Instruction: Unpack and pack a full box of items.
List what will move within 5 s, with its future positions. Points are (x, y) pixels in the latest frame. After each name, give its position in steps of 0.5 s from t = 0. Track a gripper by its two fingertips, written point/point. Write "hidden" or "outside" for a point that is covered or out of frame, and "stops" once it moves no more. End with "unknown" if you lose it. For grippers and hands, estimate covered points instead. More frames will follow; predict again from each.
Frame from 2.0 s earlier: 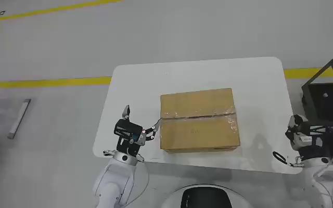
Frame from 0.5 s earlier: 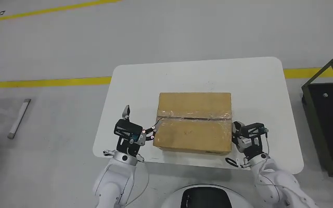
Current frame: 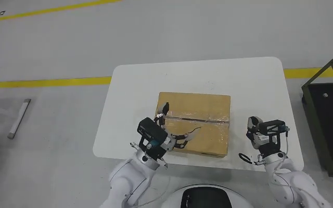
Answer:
clear packing tape strip: (193, 119) (193, 119) (193, 119) (193, 119) (193, 119) (193, 119) (193, 119) (192, 119) (188, 117) (172, 110) (159, 97)
robot's left gripper: (165, 103)/(202, 131) (191, 109)/(223, 148) (217, 114)/(242, 156) (214, 110)/(233, 147) (212, 108)/(231, 145) (212, 108)/(223, 139) (212, 115)/(215, 132) (210, 114)/(212, 127) (208, 117)/(208, 118) (194, 98)/(194, 98) (160, 81)/(161, 81)
robot's right gripper: (247, 118)/(248, 118) (274, 119)/(274, 119) (280, 118)/(280, 118) (283, 119)/(283, 119) (276, 119)/(277, 119) (272, 121)/(272, 121) (272, 123)/(272, 123) (272, 123)/(272, 123) (271, 123)/(271, 123) (268, 115)/(269, 115) (232, 119)/(232, 119)

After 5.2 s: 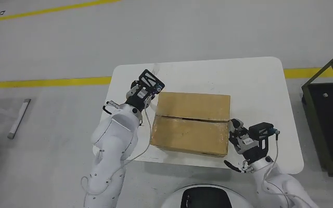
clear packing tape strip: (154, 92) (137, 96) (134, 107) (138, 111) (145, 114) stops
robot's left gripper: (151, 78)/(152, 79) (124, 79)/(124, 79) (104, 86)/(121, 95) (78, 82)/(114, 98) (71, 77)/(109, 93) (111, 73)/(142, 95) (189, 88)/(207, 122) (199, 94)/(207, 128) (189, 93)/(196, 126) (185, 94)/(191, 120) (193, 103)/(193, 103)
robot's right gripper: (227, 121)/(227, 121) (225, 122)/(225, 122) (225, 121)/(225, 121) (227, 121)/(228, 121) (229, 119)/(230, 119) (237, 111)/(237, 111) (247, 113)/(275, 110) (253, 115)/(274, 112) (256, 115)/(271, 113) stops

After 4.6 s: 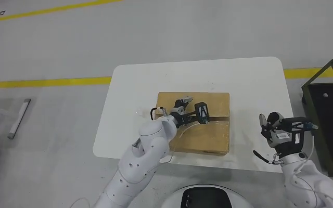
robot's left gripper: (187, 95)/(191, 117) (194, 100)/(194, 101) (189, 59)/(193, 90) (198, 51)/(196, 82) (201, 54)/(197, 84) (186, 44)/(199, 76) (160, 66)/(182, 96) (153, 70)/(178, 99) stops
robot's right gripper: (257, 115)/(271, 114) (259, 114)/(273, 113) (261, 115)/(274, 114) (263, 117)/(277, 116) (262, 118)/(276, 116) (268, 112)/(283, 112) (258, 112)/(258, 112) (246, 119)/(249, 118) (225, 129)/(236, 120) (221, 127)/(234, 117) (224, 121)/(230, 116)

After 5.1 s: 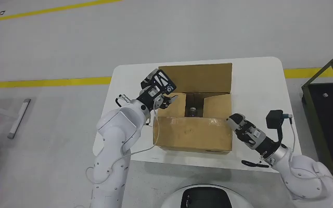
robot's right gripper: (225, 120)/(228, 117) (227, 120)/(228, 120) (223, 133)/(227, 123) (219, 140)/(223, 130) (222, 132)/(222, 132) (228, 127)/(228, 127) (225, 146)/(232, 127) (231, 163)/(236, 138) (249, 155)/(257, 119) (252, 116)/(265, 105) (248, 105)/(249, 105)

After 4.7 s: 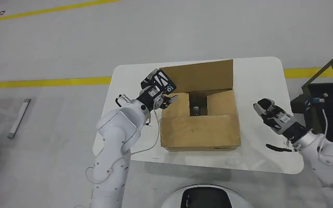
robot's left gripper: (153, 70)/(178, 99) (153, 70)/(178, 99) (153, 70)/(178, 99) (153, 70)/(178, 99) (153, 70)/(178, 99) (153, 70)/(178, 99) (153, 70)/(178, 99) (153, 70)/(178, 99) (153, 70)/(178, 99) (155, 71)/(180, 100) (179, 85)/(205, 116)
robot's right gripper: (251, 106)/(258, 102) (244, 107)/(245, 107) (234, 114)/(234, 114) (231, 122)/(231, 122) (225, 143)/(225, 143) (226, 156)/(226, 155) (226, 160)/(226, 160) (227, 161)/(227, 161) (237, 143)/(237, 143) (264, 114)/(264, 114) (268, 112)/(268, 112)

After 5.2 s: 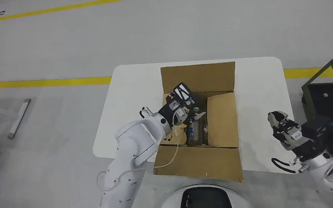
brown cardboard box: (199, 120) (199, 120) (199, 120) (199, 120) (202, 118) (204, 117) stops
robot's left gripper: (180, 85)/(205, 116) (188, 100)/(210, 131) (182, 107)/(198, 137) (184, 112)/(193, 129) (185, 111)/(185, 111) (182, 104)/(183, 104) (162, 93)/(187, 112) (141, 88)/(169, 110) (132, 93)/(159, 113) (132, 97)/(158, 117) (133, 96)/(160, 116)
robot's right gripper: (267, 113)/(267, 113) (264, 115)/(265, 115) (264, 116)/(264, 116) (263, 115)/(263, 115) (262, 111)/(262, 111) (239, 115)/(239, 115) (231, 118)/(231, 117) (231, 118)/(231, 118) (233, 116)/(233, 115) (234, 116)/(234, 116) (238, 111)/(238, 111)

